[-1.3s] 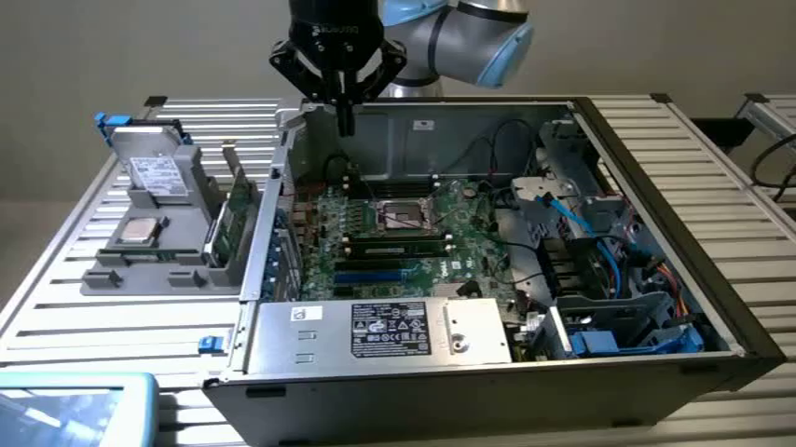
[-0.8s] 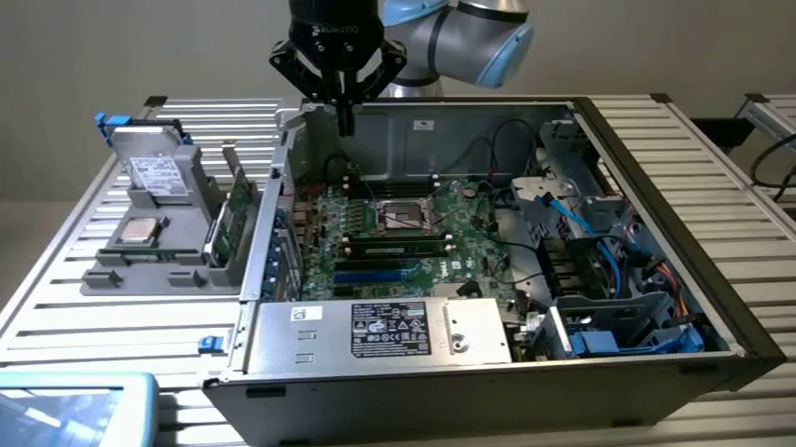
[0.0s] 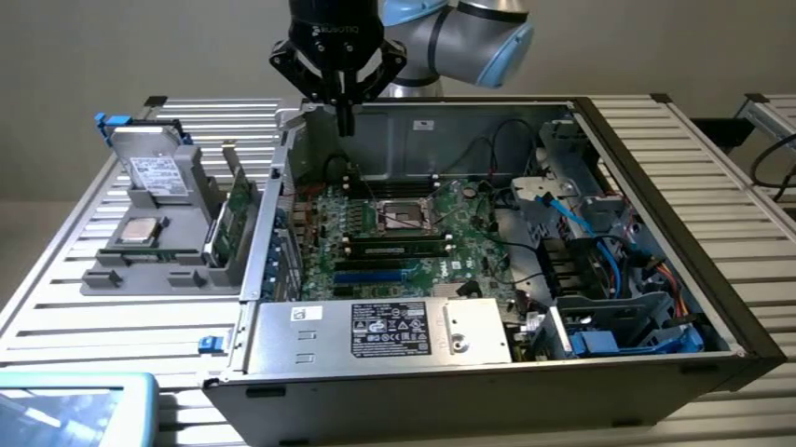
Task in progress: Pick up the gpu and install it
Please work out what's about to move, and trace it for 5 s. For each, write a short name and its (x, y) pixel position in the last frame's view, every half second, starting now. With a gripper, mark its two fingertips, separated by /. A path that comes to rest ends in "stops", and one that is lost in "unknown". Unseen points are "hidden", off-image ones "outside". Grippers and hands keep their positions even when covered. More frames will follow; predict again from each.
gripper: (346, 128)/(344, 128) (337, 128)/(335, 128) (317, 129)/(316, 129) (296, 129)/(295, 129) (276, 129)/(274, 129) (255, 130)/(253, 130) (235, 133)/(234, 133) (219, 136)/(218, 136) (206, 140)/(204, 140) (201, 142)/(199, 142) (199, 143)/(197, 143)

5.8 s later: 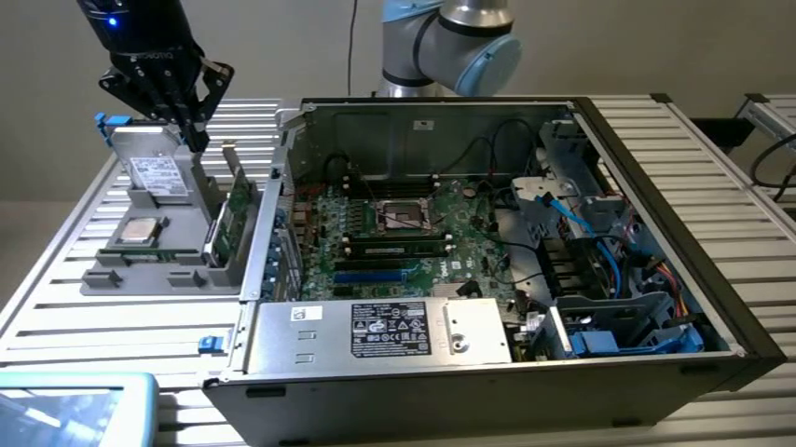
gripper: (199, 143)/(198, 143) (199, 143)/(198, 143) (201, 143)/(196, 143) (210, 143)/(186, 143) (212, 143)/(182, 143) (209, 145)/(179, 145) (208, 151)/(178, 151) (210, 157)/(181, 157) (212, 163)/(183, 163) stops

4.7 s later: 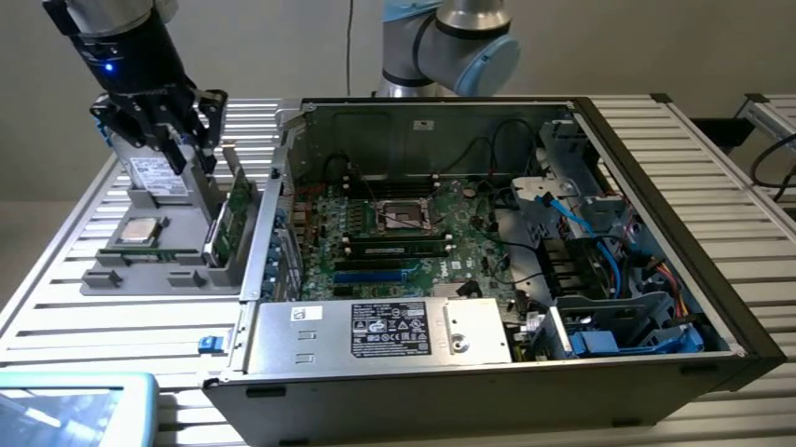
gripper: (208, 165)/(180, 166) (210, 172)/(182, 172) (212, 180)/(184, 180) (214, 186)/(187, 186) (216, 191)/(189, 190) (218, 193)/(192, 193) (221, 196)/(195, 196) (221, 201)/(195, 201) (223, 205)/(198, 205) (226, 209)/(200, 209) (228, 213)/(203, 213)

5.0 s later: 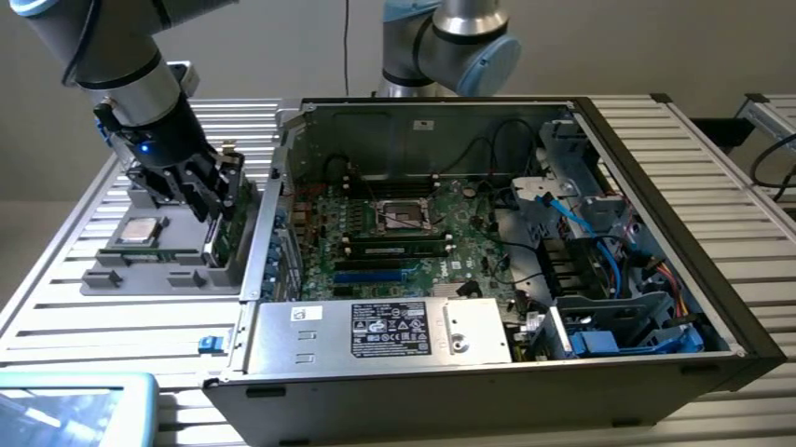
gripper: (228, 213)/(203, 213) (230, 214)/(205, 215) (232, 217)/(207, 218) (234, 218)/(210, 219) stops

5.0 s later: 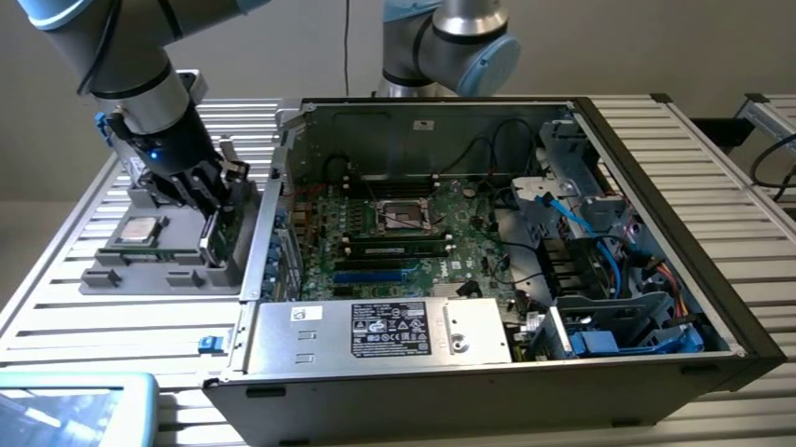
green graphics card: (225, 214) (220, 203) (214, 192) (210, 180) (205, 169) (200, 157) (197, 144) (194, 130) (203, 118) (218, 110) (236, 104)
gripper: (228, 218)/(215, 218) (223, 207)/(210, 207) (219, 196)/(205, 196) (214, 185)/(199, 185) (208, 172)/(193, 172) (202, 158)/(186, 158) (199, 144)/(182, 144) (197, 129)/(180, 129) (205, 113)/(187, 113) (220, 98)/(201, 98) (241, 92)/(222, 92)

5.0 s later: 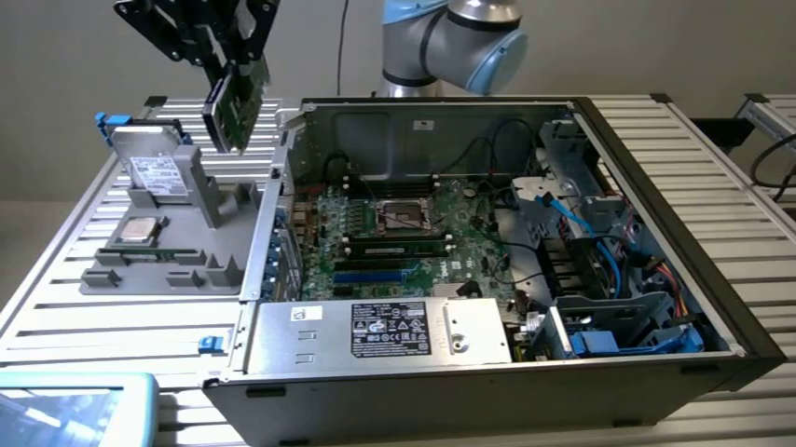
green graphics card: (236, 104) (258, 106) (280, 108) (302, 110) (325, 114) (348, 118) (368, 122) (387, 125) (405, 127) (418, 129) (428, 131)
gripper: (241, 92)/(222, 92) (264, 91)/(246, 91) (287, 92)/(269, 91) (310, 94)/(292, 94) (333, 100)/(315, 100) (356, 106)/(337, 106) (376, 111)/(358, 111) (393, 115)/(376, 115) (412, 120)/(394, 119) (420, 123)/(402, 122) (431, 126)/(414, 125)

